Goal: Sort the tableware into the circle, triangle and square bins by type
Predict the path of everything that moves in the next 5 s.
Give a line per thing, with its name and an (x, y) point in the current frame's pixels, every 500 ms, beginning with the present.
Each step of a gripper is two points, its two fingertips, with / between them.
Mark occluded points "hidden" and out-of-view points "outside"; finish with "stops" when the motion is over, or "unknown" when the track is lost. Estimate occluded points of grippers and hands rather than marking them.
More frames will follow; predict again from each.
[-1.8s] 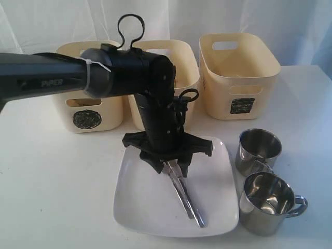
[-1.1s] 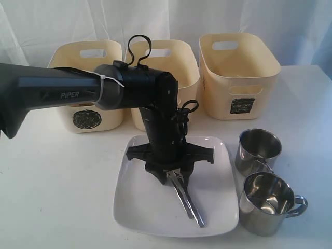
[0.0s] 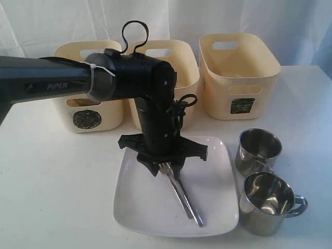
steel fork: (176, 188) (176, 188) (176, 188) (179, 188) (183, 188) (183, 188) (183, 188) (182, 188) (181, 190) stops
robot's left gripper: (168, 165)/(192, 164) (170, 160)/(176, 160) (179, 158)/(181, 158) (184, 167)/(186, 167) (192, 163)/(194, 163) (197, 163)/(199, 163) (191, 161)/(193, 161) (192, 161)/(193, 161) (181, 169)/(183, 170) (186, 153)/(188, 153) (188, 158)/(190, 158)

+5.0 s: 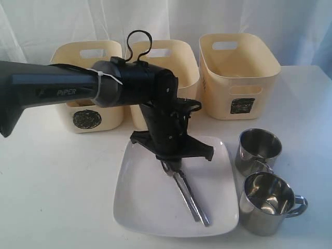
steel fork: (181, 190) (180, 193) (171, 195) (171, 195) (171, 195) (171, 195) (171, 195) (171, 195) (171, 195) (169, 196) (167, 191)
robot's left gripper: (188, 158)/(190, 158) (185, 166)/(187, 166) (177, 168)/(178, 169) (181, 180)/(182, 181) (183, 186)/(184, 188) (181, 177)/(183, 182) (179, 171)/(179, 191) (184, 174)/(177, 196) (186, 178)/(176, 198) (195, 183)/(185, 202) (183, 194)/(180, 199)

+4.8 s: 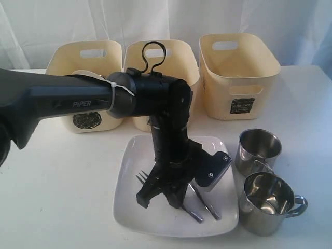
steel fork: (168, 197) (164, 184) (175, 155) (198, 106) (192, 61) (172, 22) (173, 24) (171, 38) (167, 58) (158, 63) hidden
robot's left gripper: (188, 194)/(185, 200) (179, 191)/(176, 196) (195, 153)/(192, 159) (225, 85)/(224, 93) (208, 39)/(208, 47) outside/(188, 6) outside/(190, 5) (185, 18)/(188, 24) (181, 38)/(184, 44) (171, 44)/(175, 49) (166, 39)/(178, 53)

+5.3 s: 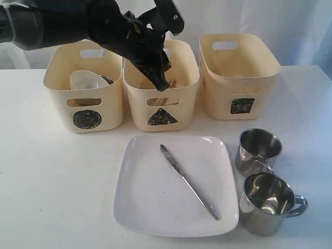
steel table knife: (189, 182) (189, 182) (189, 182) (189, 182) (188, 182) (184, 180) (183, 178) (183, 174) stops
robot's left gripper: (166, 41)/(178, 55) (188, 138)/(181, 159) (204, 149)/(193, 168) (204, 163)/(194, 181) (205, 168)/(195, 185) (204, 173)/(200, 180) (207, 155)/(207, 157) (206, 150)/(205, 152) (203, 153)/(196, 172) (200, 156)/(193, 176) (199, 159)/(194, 177)

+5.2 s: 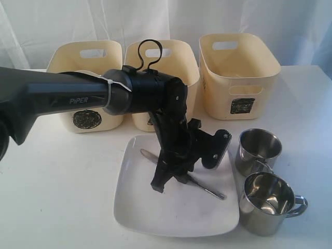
steel table knife: (183, 174) (180, 177) (177, 181) (174, 182) (170, 182) (168, 177) (173, 162) (176, 145) (179, 115) (188, 85) (179, 58)
white square plate: (176, 187) (176, 187) (176, 187) (174, 187) (170, 187) stops
robot's left gripper: (198, 161)/(193, 178) (195, 168)/(193, 176) (191, 172)/(190, 180) (188, 173)/(187, 181) (186, 172)/(184, 180) (185, 167)/(184, 175) (192, 153)/(190, 161) (195, 133)/(194, 141) (197, 107)/(196, 115) (206, 69)/(205, 78) (193, 38)/(194, 47)

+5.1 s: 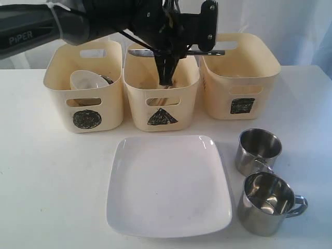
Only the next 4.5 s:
steel table knife: (176, 53) (174, 55) (174, 55) (173, 74) (172, 89) (172, 92) stops
robot's left gripper: (193, 37)/(194, 46) (187, 41)/(188, 49) (188, 37)/(191, 45) (188, 36)/(191, 46) (185, 38)/(190, 50) (180, 55)/(181, 57) (188, 27)/(189, 29) (184, 42)/(185, 43) (135, 66)/(137, 68) (20, 144)/(22, 145)

